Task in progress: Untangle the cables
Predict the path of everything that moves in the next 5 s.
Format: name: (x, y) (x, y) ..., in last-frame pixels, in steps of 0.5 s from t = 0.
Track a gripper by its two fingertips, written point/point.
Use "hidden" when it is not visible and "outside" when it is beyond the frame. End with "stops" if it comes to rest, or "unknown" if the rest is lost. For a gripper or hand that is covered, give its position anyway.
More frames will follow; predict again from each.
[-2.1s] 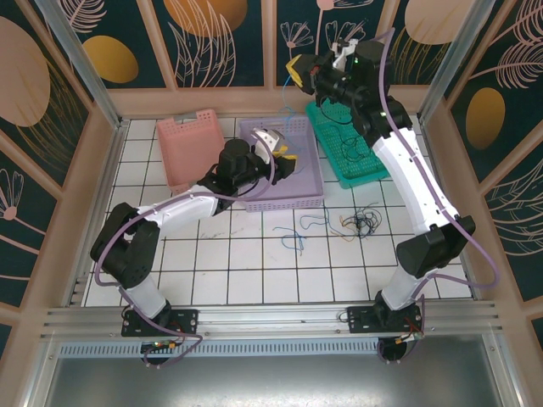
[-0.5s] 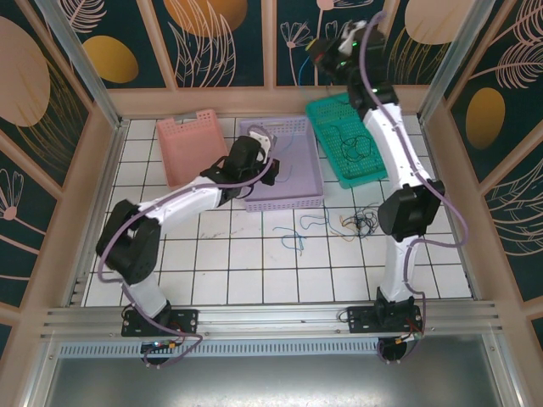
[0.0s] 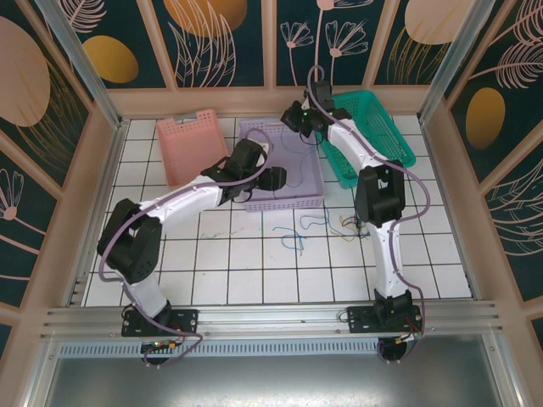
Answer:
blue cable: (292, 239) (292, 239) (292, 239) (292, 239) (292, 239) (288, 240) (274, 206) (268, 184) (264, 181) (262, 185) (258, 182)
robot's left gripper: (265, 173)/(282, 176) (246, 164)/(262, 161) (243, 167)/(257, 163) (260, 210)/(269, 210) (258, 224)/(266, 221) (258, 222)/(266, 218) (249, 197)/(262, 187) (244, 207)/(245, 185) (251, 190)/(247, 172) (244, 182)/(243, 178) (239, 159)/(239, 159)
robot's right gripper: (283, 120)/(283, 120) (266, 123)/(268, 124) (271, 135)/(281, 140) (326, 180)/(334, 187) (302, 230)/(311, 242) (300, 241)/(300, 241) (292, 206)/(292, 206) (286, 181)/(286, 181) (279, 182)/(279, 182) (276, 185)/(276, 185) (276, 186)/(281, 190)

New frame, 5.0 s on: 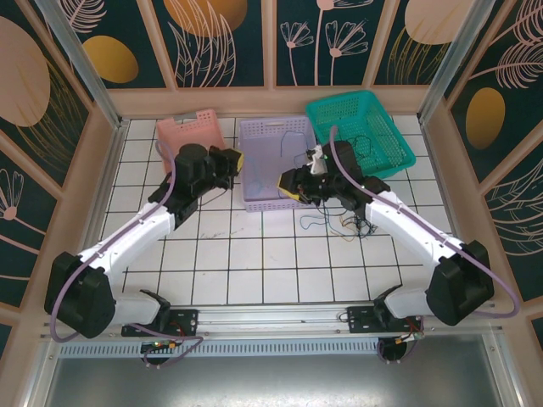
blue cable: (258, 182) (263, 181) (266, 181) (268, 181) (274, 172) (280, 164) (278, 170) (281, 175) (289, 186) stops
robot's left gripper: (242, 155)/(242, 155) (264, 149)/(264, 149) (269, 153)/(269, 153) (271, 154)/(271, 154) (254, 130)/(254, 130) (227, 125)/(227, 125) (258, 121)/(258, 121) (264, 134)/(280, 129) (247, 125)/(264, 119) (247, 156)/(261, 150) (251, 189)/(264, 185)
robot's right gripper: (277, 185)/(283, 190) (300, 162)/(304, 175) (278, 179)/(277, 199) (274, 182)/(273, 188) (314, 186)/(314, 186) (335, 196)/(335, 196) (312, 173)/(312, 173) (305, 178)/(305, 178) (307, 167)/(317, 179) (337, 192)/(343, 199) (319, 223)/(335, 223)

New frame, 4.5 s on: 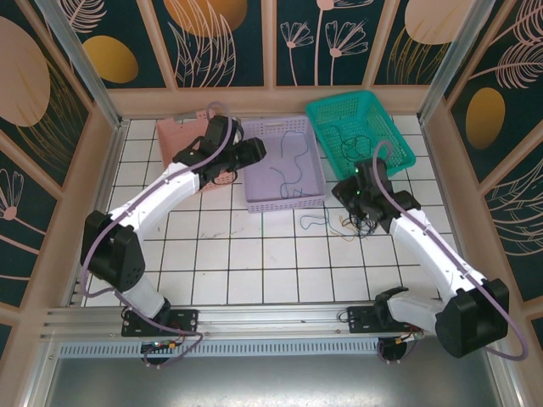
blue cable: (329, 225) (329, 225) (329, 225) (329, 225) (329, 224) (328, 221) (330, 217) (334, 205) (335, 168) (336, 131) (317, 127)
yellow cable: (349, 228) (349, 228) (349, 228) (349, 228) (349, 228) (348, 228) (343, 227) (328, 225) (324, 223) (321, 221) (319, 220)
black cable: (364, 221) (364, 221) (364, 221) (364, 221) (364, 221) (361, 221) (355, 221) (343, 221) (337, 219) (331, 217) (328, 216)
robot's left gripper: (246, 155)/(261, 149) (251, 189)/(264, 185) (249, 187)/(261, 182) (249, 187)/(261, 182) (250, 186)/(262, 181) (249, 186)/(261, 181) (250, 186)/(262, 182) (254, 186)/(265, 181) (261, 188)/(272, 184) (267, 191)/(278, 187) (266, 120)/(274, 112)
robot's right gripper: (337, 191)/(343, 197) (320, 223)/(335, 223) (318, 226)/(328, 223) (316, 217)/(323, 214) (320, 220)/(331, 214) (320, 213)/(321, 213) (311, 201)/(311, 201) (324, 180)/(324, 180) (336, 138)/(337, 138) (345, 104)/(345, 104) (325, 107)/(325, 107)

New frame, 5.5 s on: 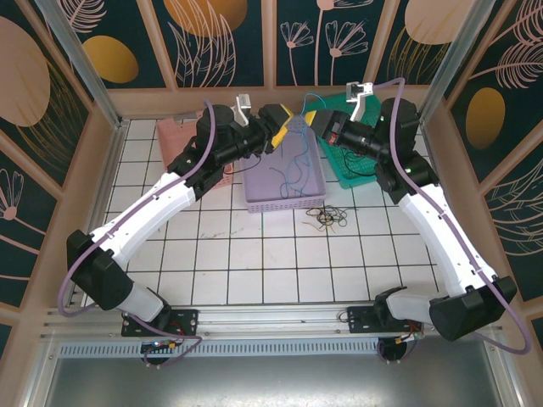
blue cable: (304, 139) (307, 140) (306, 141) (297, 154) (285, 171) (285, 160) (290, 144) (288, 162) (285, 165) (282, 167) (279, 170)
robot's left gripper: (285, 128)/(290, 113) (291, 133)/(296, 120) (296, 126)/(296, 126) (253, 69)/(253, 69) (272, 57)/(272, 57) (261, 38)/(261, 38) (262, 43)/(262, 43) (265, 91)/(266, 90) (243, 113)/(256, 102) (231, 120)/(244, 109) (241, 164)/(254, 155)
robot's right gripper: (307, 116)/(307, 116) (306, 121)/(306, 121) (305, 123)/(305, 123) (305, 145)/(305, 145) (274, 178)/(274, 178) (276, 147)/(276, 147) (286, 127)/(286, 128) (287, 167)/(287, 167) (282, 169)/(282, 169) (279, 154)/(281, 155) (300, 147)/(313, 156)

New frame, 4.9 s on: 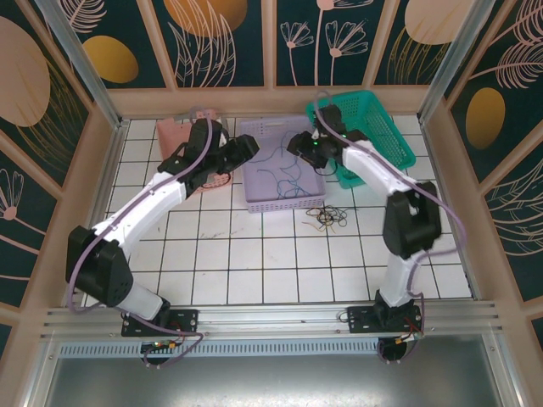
yellow cable: (319, 220) (319, 220) (319, 220) (319, 219) (321, 212) (316, 193) (312, 187) (312, 186) (314, 184) (313, 184) (297, 179)
black cable: (328, 216) (328, 216) (328, 216) (329, 214) (334, 201) (327, 180) (324, 174) (322, 172) (322, 174) (324, 175) (350, 183)
robot's left gripper: (241, 155)/(255, 146) (246, 178)/(259, 168) (254, 182)/(266, 172) (252, 184)/(263, 175) (268, 191)/(279, 183) (293, 188)/(302, 182) (296, 197)/(308, 194) (295, 194)/(309, 191) (301, 184)/(311, 184) (307, 184)/(307, 184) (287, 171)/(287, 171)
robot's right gripper: (291, 150)/(303, 157) (330, 206)/(344, 219) (330, 206)/(335, 225) (331, 215)/(331, 222) (345, 205)/(345, 206) (333, 187)/(333, 187) (329, 178)/(329, 178) (327, 177)/(327, 178) (325, 181)/(325, 181) (329, 179)/(329, 179) (371, 181)/(371, 182)

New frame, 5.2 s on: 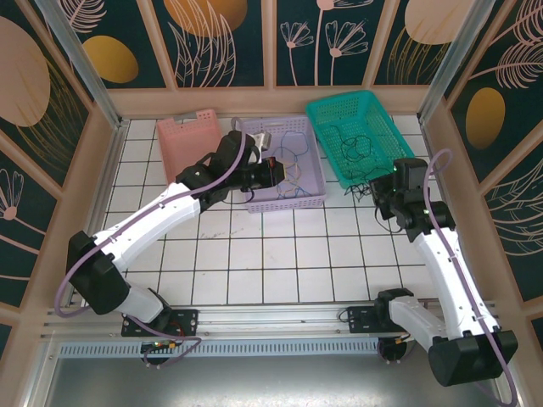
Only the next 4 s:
yellow cable: (290, 176) (292, 177) (307, 176) (311, 176) (321, 166) (324, 164) (326, 164) (307, 153) (292, 145)
black cable: (360, 187) (350, 238) stops
robot's left gripper: (283, 171)/(283, 171) (288, 170)/(288, 170) (301, 172)/(301, 172) (307, 171)/(307, 171) (305, 181)/(305, 181) (321, 194)/(321, 194) (323, 191)/(323, 191) (292, 141)/(292, 141) (284, 139)/(284, 139)
robot's right gripper: (375, 187)/(375, 188) (362, 226)/(365, 236) (333, 184)/(333, 202) (319, 171)/(315, 182) (341, 155)/(341, 155) (344, 114)/(344, 114) (360, 82)/(365, 96) (341, 128)/(350, 136) (297, 156)/(310, 159)

